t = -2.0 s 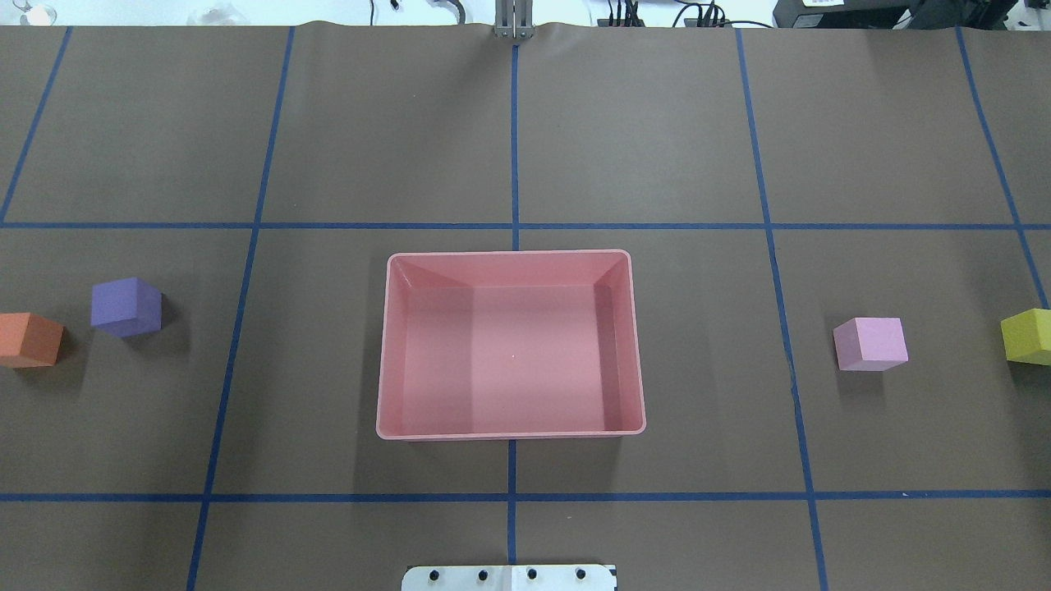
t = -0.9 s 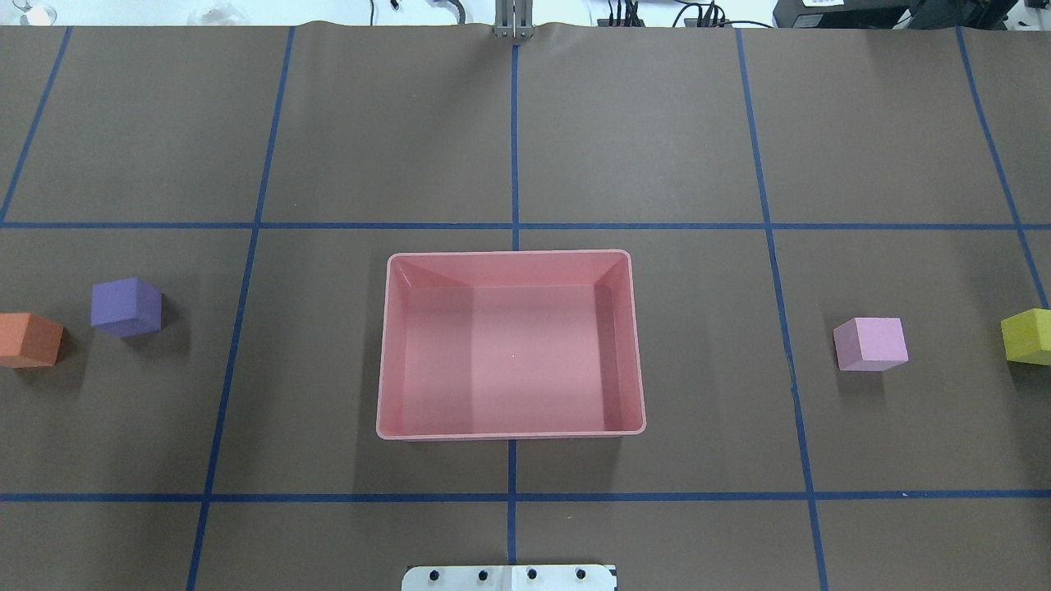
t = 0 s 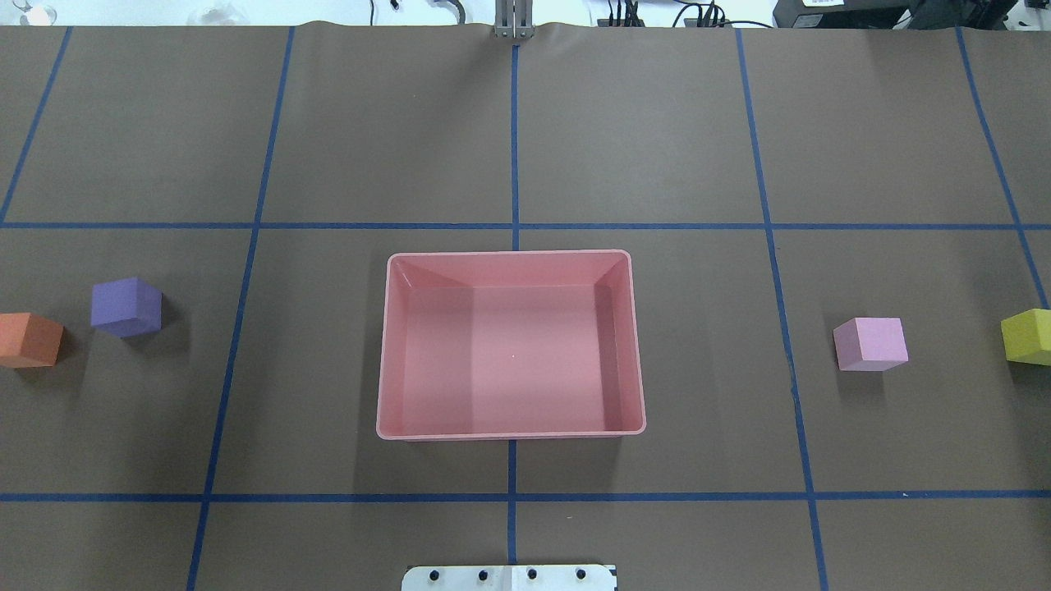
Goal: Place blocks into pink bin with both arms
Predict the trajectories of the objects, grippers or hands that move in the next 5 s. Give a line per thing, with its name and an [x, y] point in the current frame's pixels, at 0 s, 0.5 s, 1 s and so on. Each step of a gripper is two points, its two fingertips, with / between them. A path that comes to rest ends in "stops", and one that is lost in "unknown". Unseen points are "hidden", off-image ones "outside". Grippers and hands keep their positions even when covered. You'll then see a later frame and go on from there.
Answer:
orange block: [26, 340] [26, 340] [27, 340] [31, 341] [36, 332] [46, 294] [171, 260] [390, 340] [438, 361] [485, 382] [517, 397]
robot's left gripper: outside outside/[17, 321] outside/[42, 335] [2, 336]/[45, 341] [15, 328]/[50, 332] [32, 278]/[71, 281] [152, 252]/[193, 251] [362, 326]/[409, 323] [447, 381]/[513, 376] stops
robot's right gripper: outside outside outside outside outside outside outside outside outside [954, 289]/[1016, 301] [888, 319]/[950, 324]

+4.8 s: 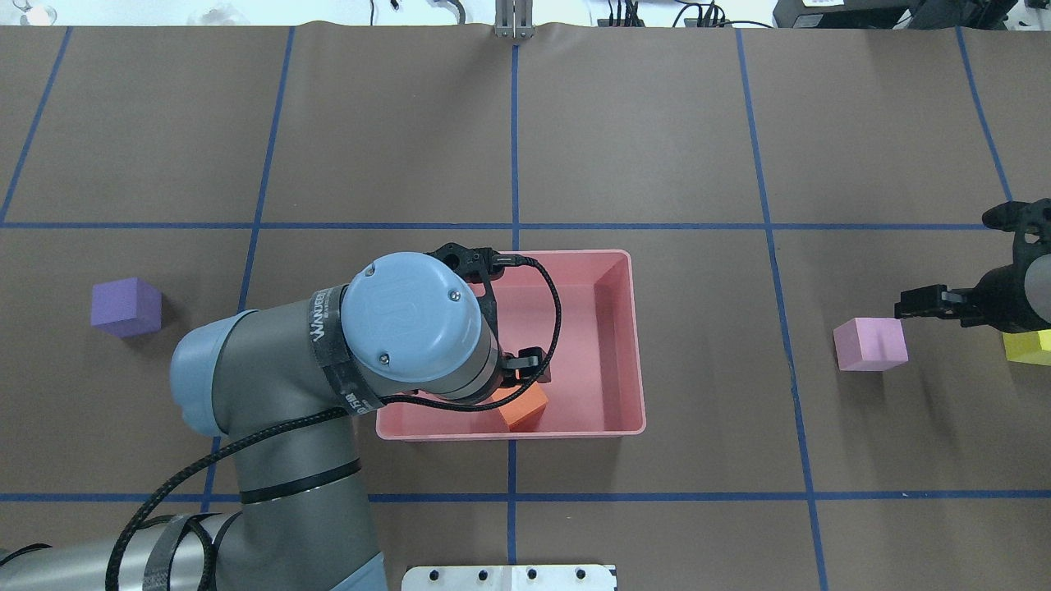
pink block: [870, 343] [870, 343] [871, 343] [874, 343] [856, 326] [785, 302] [698, 300] [594, 336] [549, 354] stops
robot's left gripper: [447, 384]/[521, 378] [446, 384]/[521, 379] [444, 385]/[518, 380] [443, 383]/[518, 378] [353, 342]/[428, 347] [208, 288]/[281, 306] [97, 258]/[164, 282] [47, 248]/[107, 267] [33, 269]/[94, 267] [87, 297]/[145, 286] [95, 317]/[155, 309]
robot's right gripper: [902, 311]/[964, 318] [868, 333]/[929, 334] [849, 346]/[909, 344] [848, 348]/[892, 347] [842, 326]/[882, 327] [778, 277]/[823, 286] [667, 286]/[714, 302] [577, 314]/[624, 332] [552, 308]/[621, 333] [607, 277]/[679, 293] [641, 269]/[713, 282]

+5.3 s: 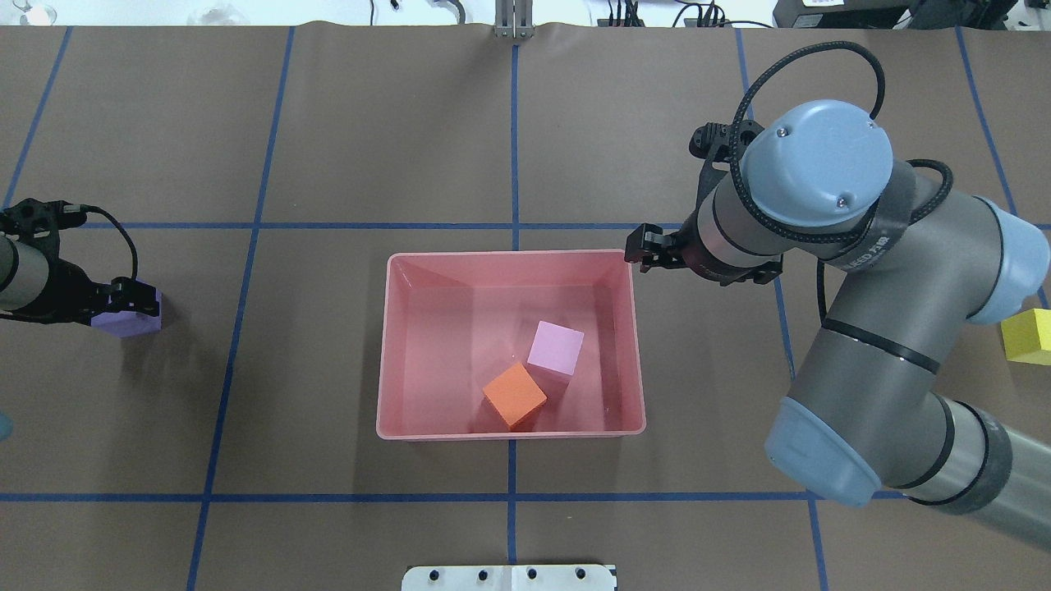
purple block: [126, 307] [141, 298] [227, 275] [344, 286] [406, 321] [467, 355] [475, 360] stops
robot's left gripper: [98, 316]/[156, 308] [128, 303]/[163, 299] [195, 266]/[234, 262] [352, 300]/[393, 293] [416, 333]/[480, 325] [418, 337]/[488, 328] stops
robot's right gripper: [661, 261]/[734, 271] [755, 232]/[829, 233] [894, 222]/[970, 212] [1005, 246]/outside outside outside [1049, 307]/outside [1045, 325]/outside [1031, 326]/outside [1027, 322]/outside [1028, 330]/outside

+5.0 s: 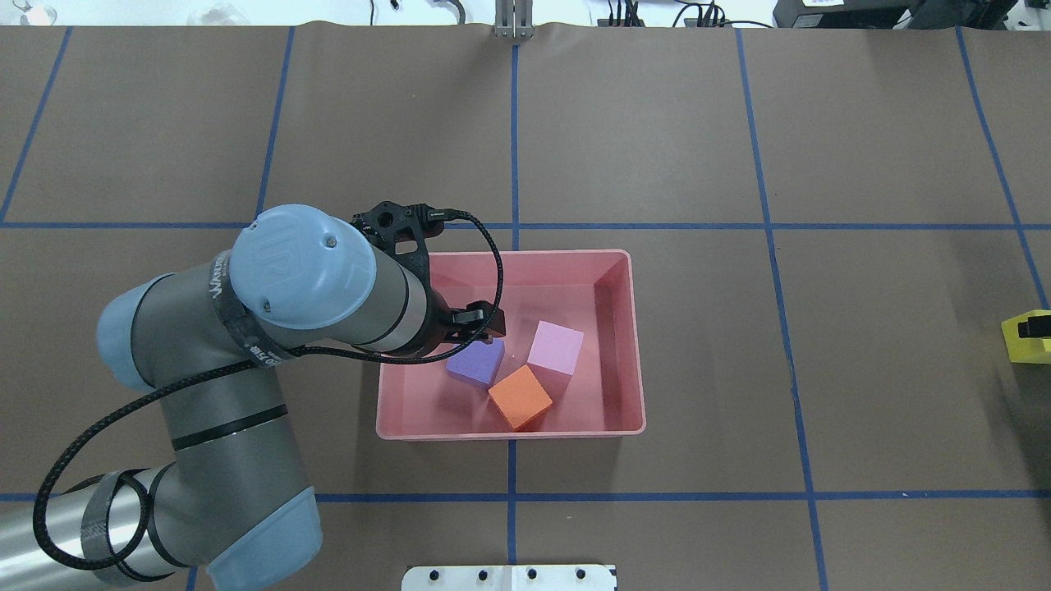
yellow block: [1035, 337] [1035, 337] [1032, 335] [1016, 322] [984, 295] [889, 278] [769, 278] [649, 298] [604, 316] [593, 317] [593, 317]
robot's left gripper: [416, 343]/[486, 335] [414, 344]/[484, 336] [367, 326]/[437, 324] [203, 265]/[271, 281] outside/[37, 231] outside outside outside outside outside outside
robot's right gripper: [1028, 330]/outside [1027, 341]/outside [1026, 340]/outside [1006, 329]/[1047, 328] [960, 290]/[1005, 296] [866, 267]/[910, 279] [734, 266]/[781, 282] [609, 288]/[657, 306] [586, 278]/[659, 306] [636, 231]/[711, 254] [749, 203]/[827, 210]

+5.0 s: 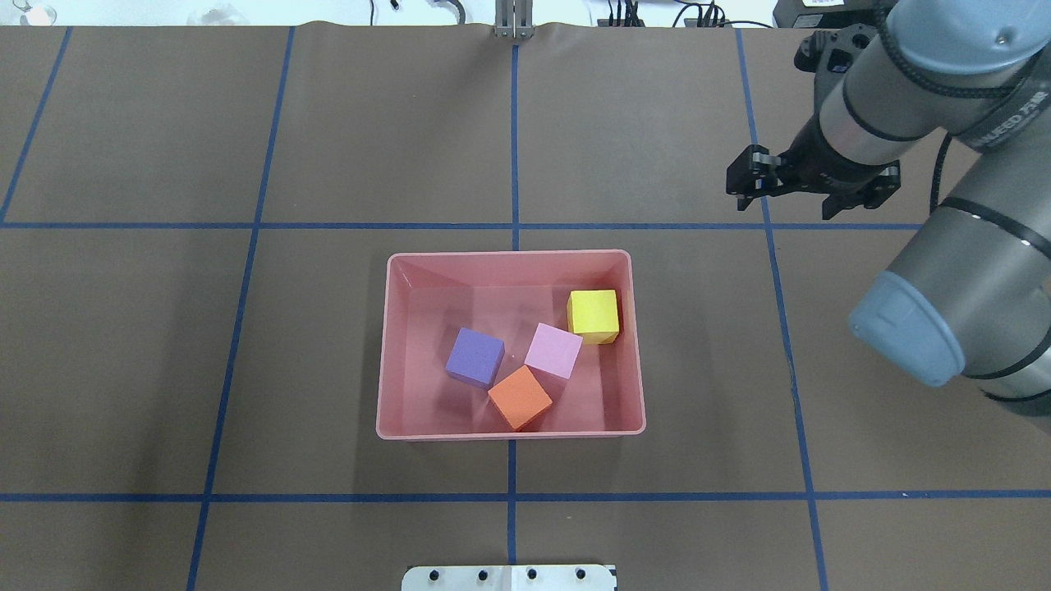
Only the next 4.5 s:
robot's right gripper: [744, 204]/[822, 212] [928, 175]/[1006, 168] outside outside outside stops

